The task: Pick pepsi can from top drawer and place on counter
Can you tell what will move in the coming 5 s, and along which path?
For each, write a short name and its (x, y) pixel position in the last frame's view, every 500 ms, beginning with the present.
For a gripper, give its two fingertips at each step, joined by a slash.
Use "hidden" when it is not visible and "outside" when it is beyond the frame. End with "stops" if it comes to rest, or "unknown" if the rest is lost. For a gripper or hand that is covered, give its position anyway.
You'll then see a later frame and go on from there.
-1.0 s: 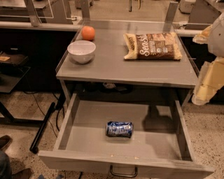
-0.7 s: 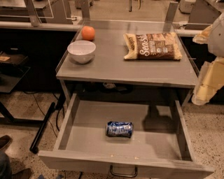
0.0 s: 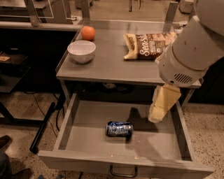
robot gripper: (154, 121)/(154, 109) (146, 128)/(145, 114) (137, 135)/(137, 120) (129, 135)/(131, 119) (124, 135)/(125, 119) (123, 141)/(125, 122) (119, 150)/(122, 126) (120, 150)/(122, 124) (120, 149)/(123, 123) (120, 145)/(123, 124) (121, 140)/(123, 125)

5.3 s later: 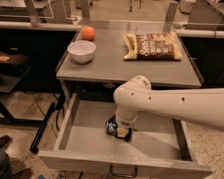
blue pepsi can: (120, 129) (127, 119) (135, 110) (142, 100) (148, 90) (154, 79) (152, 71) (146, 65) (139, 64) stops
robot gripper: (121, 137)/(123, 126) (128, 127)/(130, 117) (136, 118)/(137, 107) (143, 108)/(144, 98) (149, 98)/(149, 87) (154, 88)/(155, 76) (152, 80)/(153, 68) (146, 72)/(147, 62) (139, 71)/(140, 61) stops

